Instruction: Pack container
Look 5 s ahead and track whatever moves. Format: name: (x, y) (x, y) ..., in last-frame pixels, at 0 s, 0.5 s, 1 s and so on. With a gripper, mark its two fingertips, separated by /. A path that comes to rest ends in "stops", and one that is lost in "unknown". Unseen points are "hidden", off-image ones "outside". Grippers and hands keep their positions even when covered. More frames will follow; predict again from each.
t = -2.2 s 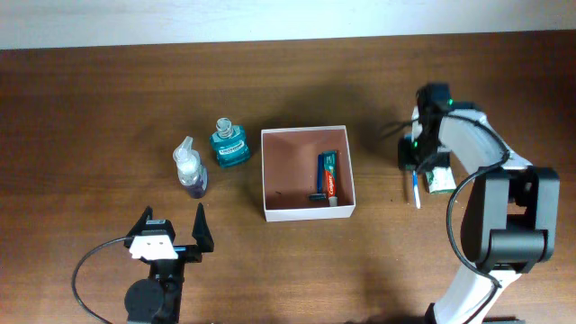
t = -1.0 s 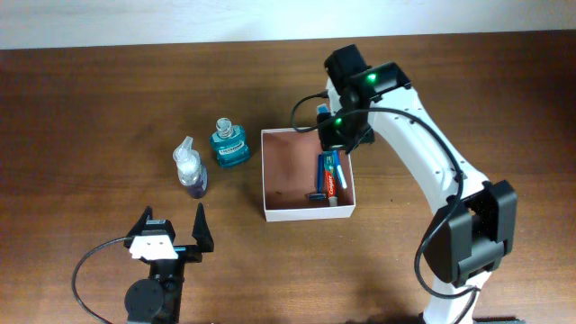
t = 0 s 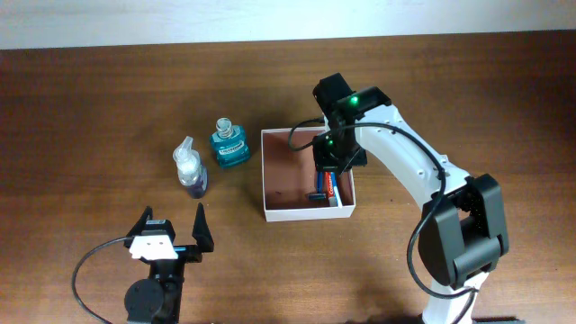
robot's right gripper: (328, 169)/(328, 169) (322, 163)/(322, 163) (325, 160)/(325, 160) (326, 159)/(327, 159) (323, 165)/(332, 165) (330, 145)/(341, 144) (416, 135)/(430, 136) (440, 136)/(475, 140) (421, 163)/(461, 164) (418, 169)/(451, 168) (421, 159)/(448, 158)

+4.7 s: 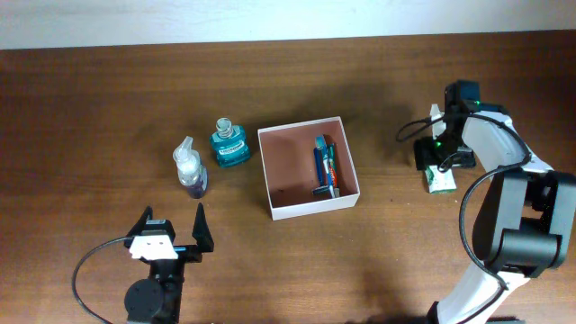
robot's right gripper: (419, 165)/(449, 164) (422, 159)/(447, 158) (420, 162)/(443, 161) (422, 163)/(445, 163) (423, 164)/(446, 164) (424, 162)/(443, 164) (428, 162)/(440, 163) (429, 159)/(441, 161) (432, 149)/(438, 150) (435, 152)/(442, 153) (444, 155)/(446, 155)

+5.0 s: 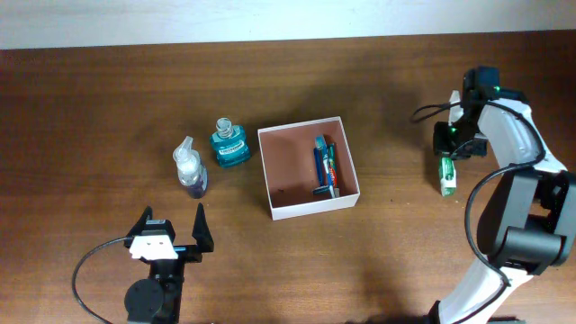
green and white soap packet: (447, 174) (450, 175) (451, 171) (452, 164) (447, 161) (433, 163) (422, 165) stops
robot's right gripper: (444, 155)/(446, 155) (450, 156)/(450, 156) (451, 157)/(451, 157) (456, 145)/(456, 145) (456, 144)/(457, 144) (449, 148)/(458, 149) (420, 152)/(455, 160) (399, 173)/(432, 179) (410, 183)/(434, 184) (408, 180)/(441, 182) (417, 178)/(429, 179)

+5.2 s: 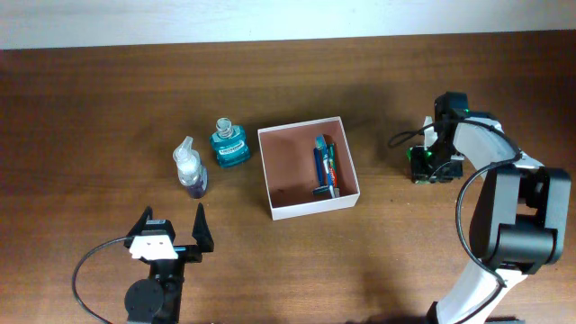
green and white soap packet: (421, 165) (426, 148) (396, 132) (353, 128) (317, 139) (310, 145) (315, 152) (319, 158) (330, 151) stops
robot's right gripper: (418, 179)/(429, 180) (419, 165)/(432, 166) (389, 138)/(402, 139) (345, 145)/(359, 145) (311, 153)/(325, 151) (308, 160)/(322, 158) (313, 164)/(328, 163) (319, 172)/(333, 171) (327, 165)/(341, 165) stops

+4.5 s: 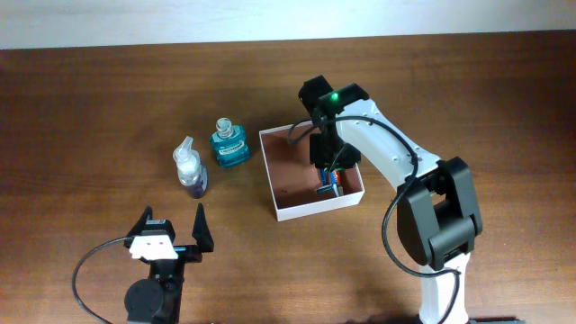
robot's right gripper: (326, 167)/(340, 167) (326, 170)/(340, 170) (320, 169)/(345, 169) (317, 162)/(344, 161) (321, 166)/(349, 163) (334, 140)/(348, 138) (374, 132)/(374, 132) (369, 137)/(370, 137) (368, 155)/(368, 155) (357, 159)/(357, 159) (374, 138)/(397, 148)

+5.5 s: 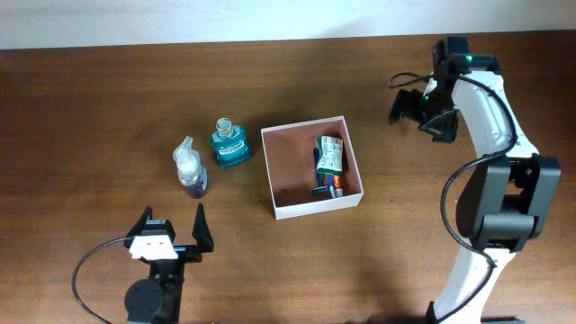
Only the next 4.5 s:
robot's left gripper: (152, 208)/(199, 205) (142, 210)/(190, 203) (130, 213)/(178, 201) (125, 198)/(179, 192) (146, 106)/(202, 119) (195, 59)/(241, 86) (191, 78)/(237, 99) (168, 122)/(216, 134) (164, 149)/(199, 148) (173, 155)/(201, 153)
robot's right gripper: (392, 119)/(428, 135) (392, 114)/(427, 130) (392, 114)/(428, 130) (431, 114)/(464, 135) (458, 117)/(490, 143) stops

